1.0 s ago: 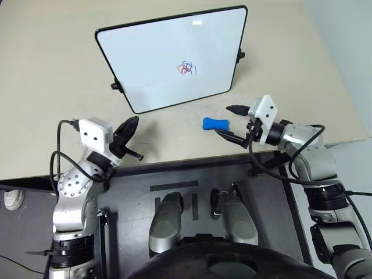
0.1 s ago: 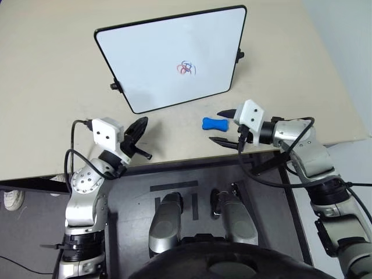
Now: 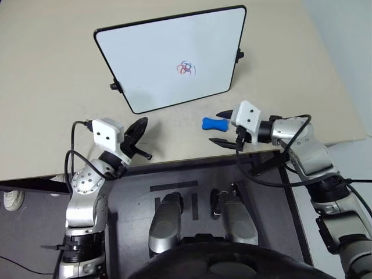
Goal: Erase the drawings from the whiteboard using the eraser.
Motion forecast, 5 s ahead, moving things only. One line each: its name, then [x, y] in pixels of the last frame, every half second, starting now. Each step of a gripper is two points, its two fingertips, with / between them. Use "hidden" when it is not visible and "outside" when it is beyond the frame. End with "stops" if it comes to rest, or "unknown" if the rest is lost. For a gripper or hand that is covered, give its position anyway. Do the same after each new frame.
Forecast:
blue bone-shaped eraser: [216, 124] [216, 124] [216, 124] [215, 121] [215, 122] [208, 102] [198, 69] [195, 59] [193, 49] [188, 46] [177, 45]
left gripper: [146, 117]/[148, 119] [152, 121]/[155, 123] [153, 120]/[155, 121] [154, 120]/[156, 122] [155, 120]/[157, 122] stops
right gripper: [216, 115]/[209, 139] [217, 116]/[212, 139] [215, 116]/[210, 141] [214, 118]/[209, 142] [214, 119]/[211, 131] [208, 102]/[206, 107] [198, 70]/[195, 74] [195, 60]/[193, 64] [193, 49]/[191, 54] [187, 47]/[185, 51] [177, 46]/[175, 50]

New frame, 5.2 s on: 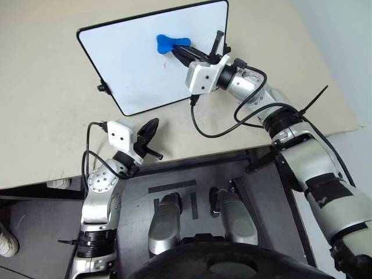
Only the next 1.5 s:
blue bone-shaped eraser: [173, 44] [176, 79] [198, 99] [221, 114]
right gripper: [173, 45]/[171, 50] [175, 80]/[174, 83] [196, 100]/[195, 104] [219, 115]/[218, 119]

